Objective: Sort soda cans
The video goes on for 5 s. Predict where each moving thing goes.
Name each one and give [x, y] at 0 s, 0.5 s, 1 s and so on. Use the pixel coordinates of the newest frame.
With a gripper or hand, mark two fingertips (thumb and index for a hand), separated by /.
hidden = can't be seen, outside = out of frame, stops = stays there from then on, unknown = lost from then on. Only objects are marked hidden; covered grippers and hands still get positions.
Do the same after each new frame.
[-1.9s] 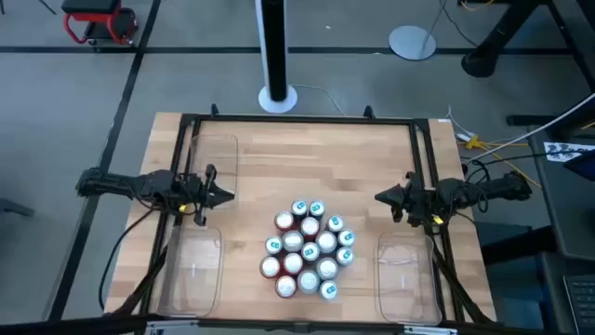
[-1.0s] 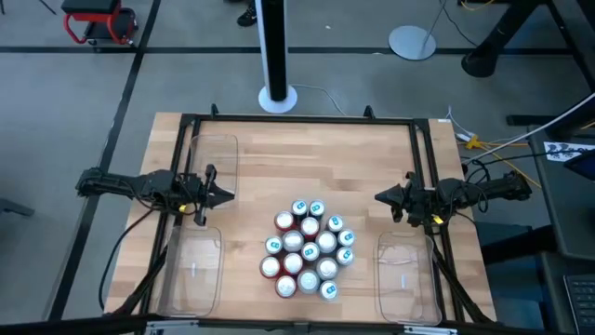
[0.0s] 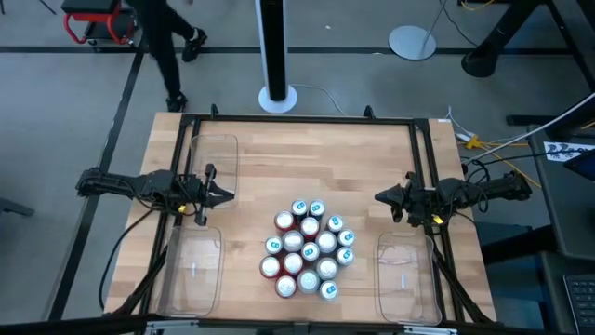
clear plastic bin: [407, 277] [407, 277] [407, 277] [407, 277] [407, 277] [407, 277] [407, 277] [410, 277] [410, 267] [406, 237] [395, 209]
passerby's hand: outside [113, 128]/[107, 139] [84, 160]/[81, 171] outside outside outside outside outside outside outside outside
robot's left gripper: [235, 196]/[235, 198] [235, 186]/[235, 187] [235, 177]/[235, 178] [231, 165]/[231, 166] stops
robot's right gripper: [374, 198]/[374, 197] [375, 186]/[375, 185] [376, 174]/[376, 173] [375, 195]/[375, 194] [397, 230]/[396, 228] [402, 237]/[397, 224] [408, 243]/[403, 229] [406, 237]/[404, 233] [400, 219]/[400, 219] [394, 191]/[394, 191] [388, 170]/[387, 170]

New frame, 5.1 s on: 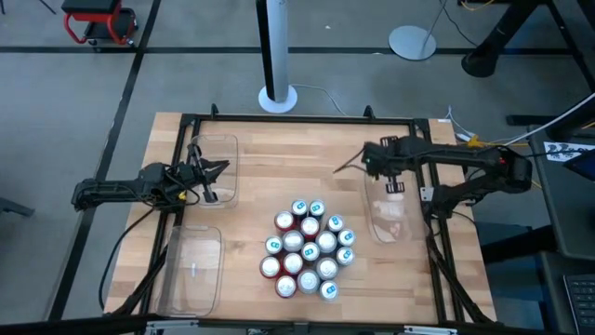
clear plastic bin: [392, 204] [387, 176] [389, 157] [391, 151] stops
robot's left gripper: [230, 162]/[230, 164] [230, 162]/[230, 164] [229, 162]/[230, 163] [229, 161]/[229, 163] [228, 161]/[228, 162] [228, 161]/[228, 162] [230, 160]/[233, 170] [241, 159]/[243, 172] [220, 181]/[223, 193] [209, 193]/[211, 204] [209, 198]/[210, 207]
robot's right gripper: [387, 166]/[386, 165] [384, 142]/[384, 142] [387, 121]/[387, 121] [389, 119]/[389, 118] [386, 115]/[387, 113] [391, 111]/[392, 100] [365, 127]/[364, 115] [350, 156]/[347, 145] [345, 180]/[341, 171] stops

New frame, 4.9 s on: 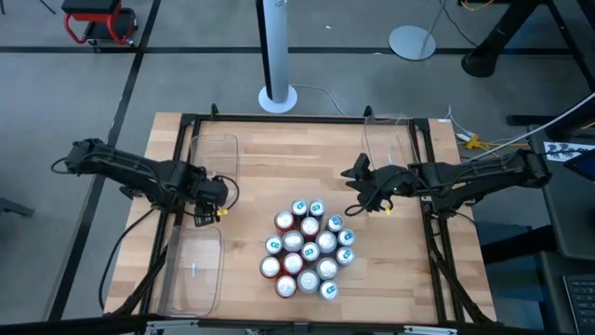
clear plastic bin: [212, 171] [212, 166] [211, 160] [215, 153] [215, 146] [213, 142] stops
robot's left gripper: [208, 196]/[210, 206] [210, 199]/[210, 200] [211, 191]/[211, 191] [219, 184]/[219, 184] [210, 170]/[210, 170] [211, 164]/[211, 166] [206, 160]/[205, 167] [204, 160]/[204, 167] [241, 171]/[241, 179] [262, 171]/[263, 179] [260, 171]/[260, 178]
robot's right gripper: [345, 183]/[341, 174] [346, 182]/[341, 173] [346, 182]/[341, 173] [347, 183]/[342, 175] [346, 185]/[342, 177] [346, 185]/[342, 177] [346, 185]/[342, 177] [346, 184]/[341, 176] [346, 184]/[341, 176] [352, 177]/[348, 168] [360, 148]/[357, 138]

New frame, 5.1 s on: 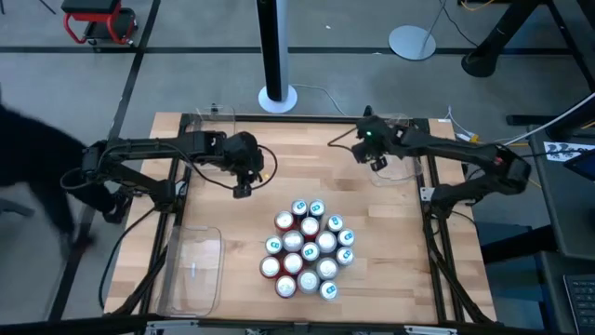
clear plastic bin: [192, 270] [192, 270] [192, 270] [192, 270] [192, 270] [192, 270] [192, 270] [192, 270] [193, 267] [203, 265] [215, 252]
robot's left gripper: [259, 171]/[259, 179] [258, 171]/[258, 179] [258, 171]/[258, 179] [266, 170]/[266, 177] [260, 172]/[260, 187] [208, 204]/[211, 220] [199, 216]/[202, 231] [198, 216]/[200, 230] [199, 226]/[199, 226] [203, 221]/[203, 221] [202, 205]/[202, 205]
robot's right gripper: [359, 148]/[356, 138] [362, 147]/[359, 137] [372, 145]/[369, 135] [360, 139]/[355, 129] [353, 153]/[347, 144] [349, 183]/[342, 175] [349, 205]/[344, 197] stops

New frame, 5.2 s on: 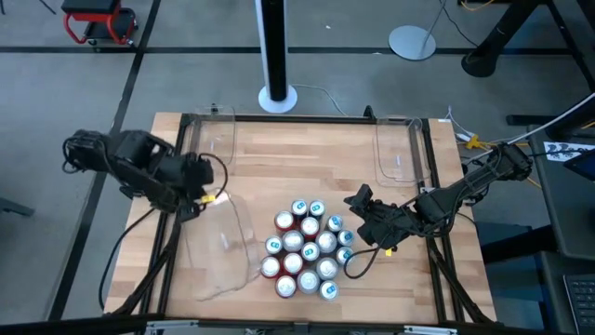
clear plastic bin: [220, 245] [247, 191] [270, 147] [283, 139] [293, 147] [298, 148] [300, 150] stops
hand on the left: outside outside outside outside [245, 316]/[242, 300] [256, 310]/[253, 292] [253, 313]/[251, 290] [244, 319]/[239, 294] outside outside [239, 325]/[232, 302]
robot's left gripper: [208, 193]/[208, 193] [232, 150]/[232, 150] [245, 105]/[245, 105] [274, 107]/[274, 107] [290, 113]/[290, 113] [296, 113]/[296, 114] [298, 110]/[299, 115] [270, 110]/[272, 120] [264, 130]/[266, 138] [272, 125]/[275, 133] [274, 122]/[276, 131]

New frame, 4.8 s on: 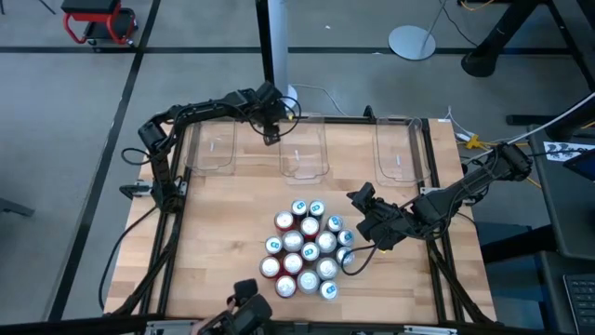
robot's left gripper: [276, 121]/[278, 130] [276, 121]/[278, 131] [269, 187]/[268, 199] [271, 212]/[268, 223] [268, 219]/[265, 231] stops
robot's right gripper: [352, 202]/[347, 195] [352, 193]/[348, 187] [347, 201]/[342, 194] [342, 258]/[331, 246] [338, 280]/[324, 270] [333, 271]/[316, 260] [360, 262]/[338, 246] stops

